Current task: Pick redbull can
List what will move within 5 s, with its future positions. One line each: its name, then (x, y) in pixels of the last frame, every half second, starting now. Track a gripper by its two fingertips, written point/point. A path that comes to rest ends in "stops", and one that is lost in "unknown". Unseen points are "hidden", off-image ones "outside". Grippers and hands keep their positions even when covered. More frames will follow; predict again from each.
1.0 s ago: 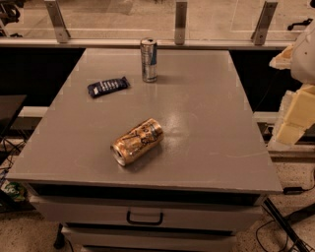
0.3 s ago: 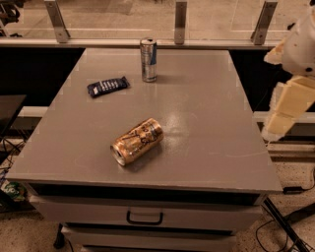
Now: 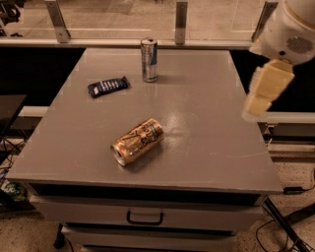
robot gripper: (250, 118)/(251, 50) (222, 95)/(232, 41) (198, 82)/(211, 36) (175, 73)/(189, 34) (159, 69)/(174, 33) (151, 67)/(166, 33) (144, 65)/(159, 32) (139, 63)/(154, 32) (136, 61)/(150, 32) (140, 59)/(147, 43) (140, 56)/(145, 44)

